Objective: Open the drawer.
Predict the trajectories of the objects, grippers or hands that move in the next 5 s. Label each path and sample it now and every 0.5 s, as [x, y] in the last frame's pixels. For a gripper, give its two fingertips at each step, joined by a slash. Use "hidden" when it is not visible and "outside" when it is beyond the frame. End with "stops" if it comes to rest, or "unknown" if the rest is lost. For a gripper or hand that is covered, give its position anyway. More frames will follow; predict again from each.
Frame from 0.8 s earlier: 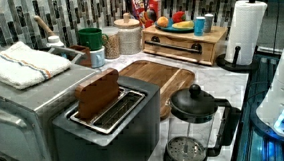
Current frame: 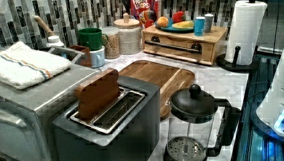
black robot gripper: [126, 9]/[140, 3] [134, 20]/[148, 13] [147, 32]/[162, 24] [156, 30]/[169, 23] [164, 29]/[176, 21] [165, 29]/[177, 22] [160, 29]/[171, 22] [156, 42]/[165, 34] [155, 55]/[163, 46] [159, 58]/[168, 49] [161, 61]/[171, 52]

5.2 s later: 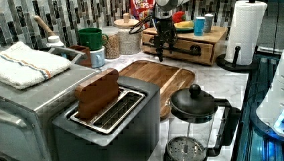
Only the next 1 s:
wooden drawer with black handle: [182, 43] [179, 46] [176, 48]
black robot gripper: [161, 61]/[171, 53] [154, 64]/[166, 55] [148, 66]/[161, 58]

